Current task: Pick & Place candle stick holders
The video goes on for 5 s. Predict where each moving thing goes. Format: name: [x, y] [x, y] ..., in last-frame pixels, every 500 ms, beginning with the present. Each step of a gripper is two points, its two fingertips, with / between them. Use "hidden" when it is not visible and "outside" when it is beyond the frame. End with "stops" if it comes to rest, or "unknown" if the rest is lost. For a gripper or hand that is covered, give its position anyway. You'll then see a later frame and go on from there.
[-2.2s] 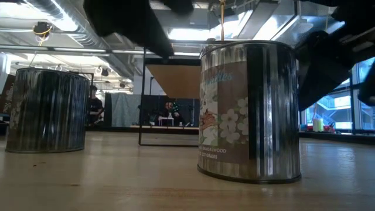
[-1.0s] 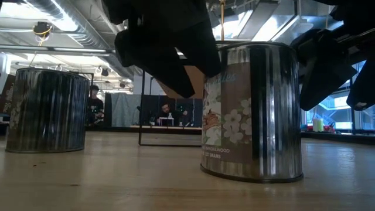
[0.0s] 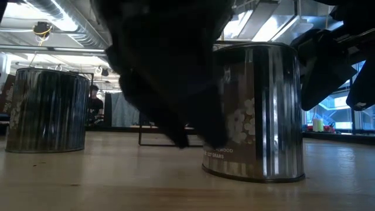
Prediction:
silver candle tin with brown floral label: [254, 111] [254, 111] [253, 112] [253, 113] [251, 115] [251, 118] [260, 115] [277, 105] [291, 95] [297, 87] [288, 96]
robot's left gripper: [188, 143]/[220, 141] [190, 142]/[235, 133] [195, 140]/[241, 129] [204, 128]/[248, 122] [236, 99]/[278, 96] [244, 123]/[303, 116] [266, 120]/[356, 83] [267, 126]/[368, 72] [287, 117]/outside [290, 119]/outside [287, 114]/outside
robot's right gripper: [349, 107]/[302, 108] [348, 102]/[296, 105] [344, 98]/[285, 102] [326, 108]/[287, 111] [316, 96]/[278, 102] [314, 94]/[277, 101] [313, 92]/[277, 101] [313, 93]/[277, 101] [313, 93]/[277, 101] [315, 97]/[280, 104] [317, 99]/[281, 105]

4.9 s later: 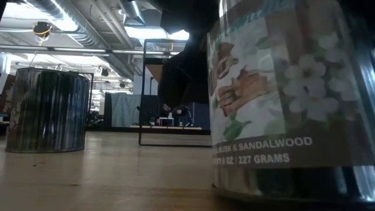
silver candle tin with brown floral label: [294, 93] [266, 102] [243, 104] [230, 106] [222, 108] [217, 108] [216, 17] [198, 1] hidden hidden [179, 40]
robot's left gripper: [288, 116]/outside [276, 79]/outside [235, 98]/[317, 44] [212, 117]/[269, 95] [211, 142]/[264, 144] [208, 140]/[257, 138] [211, 31]/outside outside outside [179, 5]/outside [181, 52]/[186, 45]
robot's right gripper: [316, 99]/[280, 105] [317, 99]/[281, 105] [318, 101]/[282, 106] [318, 101]/[282, 106] [317, 101]/[281, 106] [317, 101]/[281, 106] [317, 100]/[280, 105] [312, 70]/[273, 86] [270, 20]/[251, 40] [254, 12]/[248, 32] [248, 23]/[250, 40]

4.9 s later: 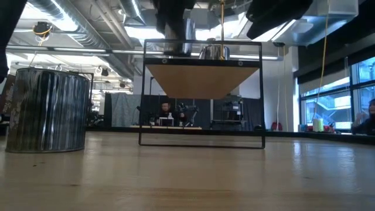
silver candle tin with brown floral label: [179, 38] [178, 51] [176, 63] [172, 68] stops
robot's left gripper: [180, 47]/[184, 40] [180, 63]/[185, 57] [181, 70]/[186, 66] [180, 79]/[185, 74] [181, 83]/[186, 79] [180, 83]/[185, 80] [181, 83]/[186, 80] [181, 82]/[186, 79] [179, 75]/[183, 71] [177, 71]/[181, 66] [178, 54]/[183, 49]
robot's right gripper: [249, 21]/[249, 38] [237, 33]/[244, 47] [229, 37]/[239, 50] [223, 36]/[236, 50] [222, 36]/[235, 51] [221, 37]/[234, 51] [220, 37]/[234, 51] [220, 37]/[234, 51] [220, 37]/[234, 51] [219, 36]/[233, 50] [217, 35]/[232, 49]

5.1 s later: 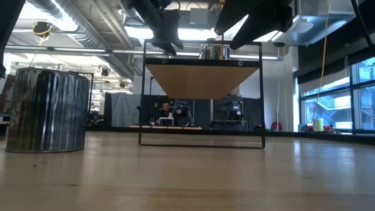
robot's left gripper: [176, 54]/[183, 48] [180, 21]/outside [159, 11]/outside [164, 9]/outside [176, 11]/outside [174, 15]/outside [174, 34]/[185, 22] [170, 55]/[179, 45] [174, 64]/[179, 53] [175, 59]/[177, 49] [175, 62]/[177, 54]
robot's right gripper: [217, 35]/[232, 49] [217, 30]/[231, 49] outside/[235, 21] outside/[245, 7] [297, 5]/[295, 22] [317, 29]/[314, 40] [313, 15]/[312, 21] [304, 18]/[305, 23] [302, 20]/[303, 26] [303, 23]/[304, 29] [308, 40]/[311, 46]

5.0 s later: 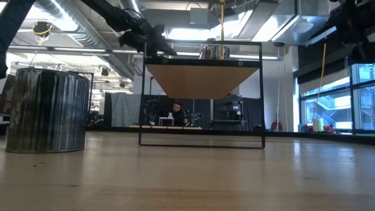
robot's left gripper: [175, 62]/[177, 54] [176, 69]/[176, 69] [180, 64]/[181, 63] [178, 60]/[179, 59] [178, 28]/[178, 28] [176, 17]/[176, 17] [177, 2]/[177, 2] outside outside outside outside
robot's right gripper: [308, 40]/[311, 46] [309, 41]/[312, 47] [309, 44]/[312, 50] [309, 45]/[312, 50] [310, 44]/[312, 50] [311, 41]/[313, 47] [315, 40]/[316, 46] stops

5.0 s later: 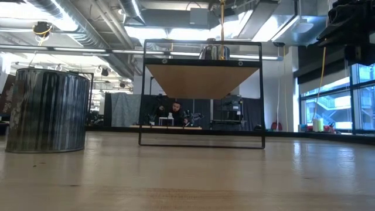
robot's right gripper: [318, 40]/[319, 46] [322, 39]/[323, 46] [374, 32]/outside outside outside outside outside outside outside outside outside

